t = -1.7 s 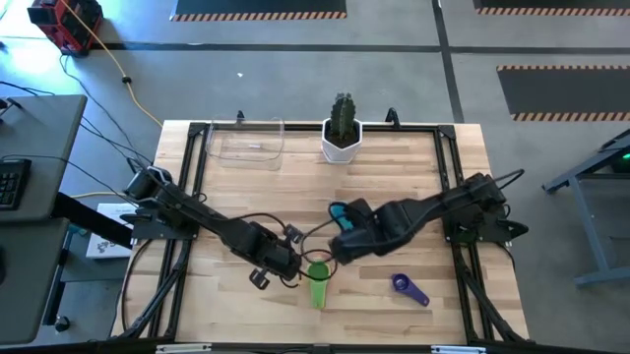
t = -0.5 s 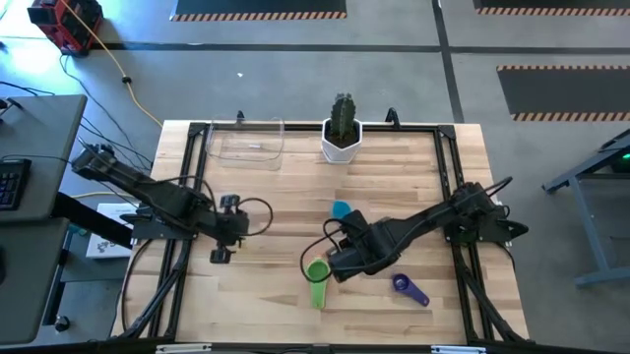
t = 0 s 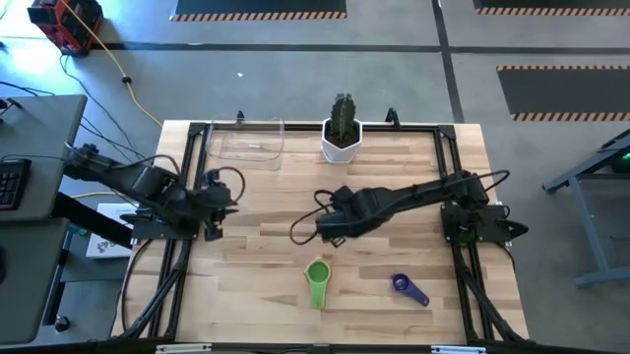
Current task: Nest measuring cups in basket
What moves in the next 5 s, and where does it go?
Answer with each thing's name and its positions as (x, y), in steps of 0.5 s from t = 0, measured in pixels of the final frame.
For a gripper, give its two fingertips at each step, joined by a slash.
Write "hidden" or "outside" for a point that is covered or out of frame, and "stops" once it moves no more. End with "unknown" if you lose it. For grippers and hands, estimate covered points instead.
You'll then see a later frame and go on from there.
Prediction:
teal measuring cup: hidden hidden (345, 218) (345, 218) (345, 218) (345, 218) (345, 220) (339, 234) (328, 258) (316, 285) (317, 283)
robot's left gripper: (238, 204)/(239, 209) (232, 190)/(233, 195) (231, 185)/(233, 189) stops
robot's right gripper: (348, 222)/(356, 215) (363, 215)/(371, 209) (352, 220)/(359, 216) (336, 218)/(343, 213) (331, 219)/(337, 213) (331, 219)/(337, 213) (334, 217)/(335, 217) (329, 227)/(329, 227) (317, 249)/(317, 249) (306, 272)/(306, 272) (310, 272)/(310, 272)

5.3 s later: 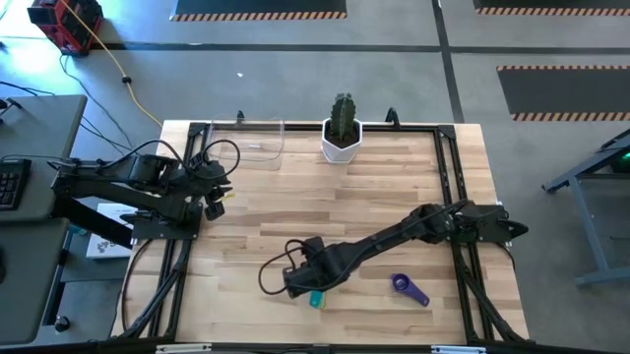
robot's right gripper: (310, 272)/(310, 272) (310, 273)/(310, 273) (307, 274)/(313, 272) (316, 271)/(322, 269) (339, 259)/(341, 257) (336, 247)/(338, 245) (369, 230)/(371, 229) (399, 237)/(402, 235) (388, 270)/(395, 266) (390, 287)/(397, 284) (389, 286)/(397, 283)

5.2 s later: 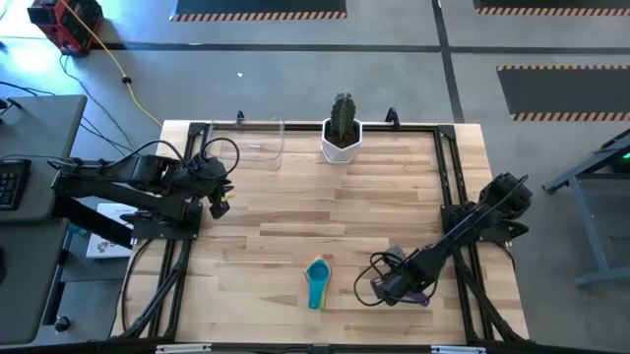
purple measuring cup: (409, 289) (411, 286) hidden (361, 294) (332, 292) (319, 288) (318, 286) (320, 287) (324, 284) stops
robot's left gripper: (231, 182)/(233, 186) (231, 182)/(233, 186) (231, 183)/(233, 187) (232, 188)/(234, 192) (232, 188)/(234, 192) (232, 188)/(234, 192) (232, 192)/(233, 195) (232, 191)/(234, 195) (232, 191)/(233, 195) (232, 200)/(233, 204) (233, 215)/(233, 219)
robot's right gripper: (391, 285)/(396, 283) (387, 286)/(388, 286) (364, 288)/(365, 288) (342, 282)/(342, 282) (315, 275)/(315, 275) (303, 269)/(303, 269) (310, 272)/(310, 272) (310, 270)/(310, 270) (308, 269)/(311, 270) (309, 266)/(313, 268) (322, 257)/(327, 258)

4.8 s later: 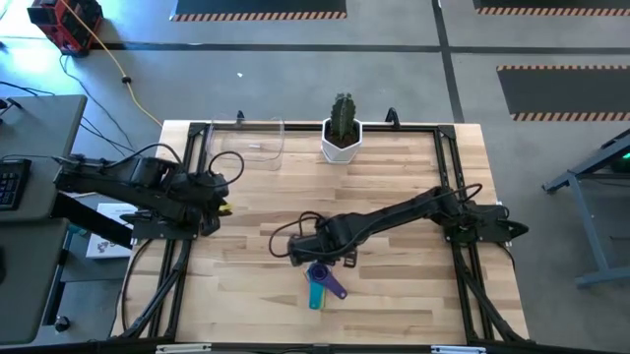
robot's left gripper: (231, 209)/(231, 213) (243, 228)/(243, 232) (264, 252)/(263, 257) (278, 266)/(277, 271) (290, 279)/(289, 283) (297, 291)/(296, 295) (304, 296)/(303, 301) (304, 296)/(302, 301) (298, 290)/(297, 294) (286, 269)/(284, 274) (271, 235)/(270, 240)
robot's right gripper: (312, 257)/(317, 258) (333, 267)/(338, 268) (348, 276)/(353, 277) (348, 275)/(353, 275) (342, 284)/(347, 284) (327, 292)/(331, 293) (327, 295)/(331, 296) (320, 295)/(324, 296) (323, 296)/(327, 297) (334, 278)/(339, 279) (331, 248)/(336, 248)

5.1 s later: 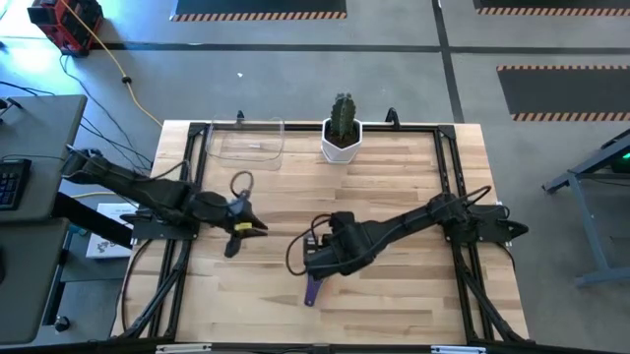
robot's left gripper: (268, 230)/(267, 234) (252, 209)/(252, 214) (244, 208)/(243, 212) (246, 215)/(245, 220) (246, 230)/(244, 234) stops
robot's right gripper: (330, 244)/(335, 244) (329, 240)/(334, 240) (329, 246)/(334, 246) (324, 252)/(329, 252) (307, 260)/(312, 260) (287, 261)/(291, 262) (271, 262)/(275, 262) (292, 267)/(296, 267) (302, 278)/(307, 278) (316, 277)/(321, 277) (334, 256)/(339, 256)

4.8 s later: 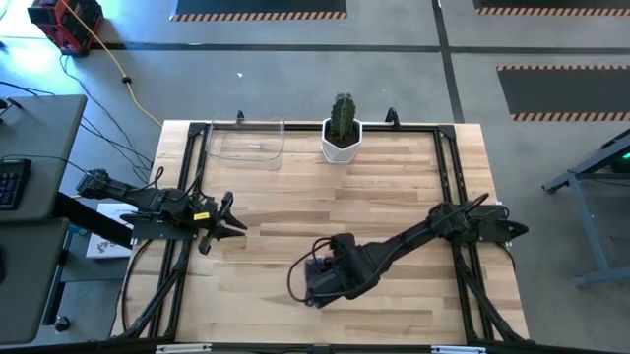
robot's left gripper: (247, 230)/(245, 235) (247, 230)/(245, 235) (247, 231)/(245, 235) (248, 225)/(247, 227) (250, 214)/(249, 215) (249, 209)/(248, 210) (249, 209)/(249, 210) (249, 209)/(249, 210) (247, 202)/(245, 203) (239, 191)/(237, 192) (237, 180)/(235, 181)
robot's right gripper: (331, 267)/(336, 267) (330, 222)/(335, 221) (344, 178)/(349, 176) (383, 136)/(387, 133) (419, 143)/(422, 140) (409, 171)/(412, 168) (397, 199)/(397, 196) (399, 211)/(399, 208) stops

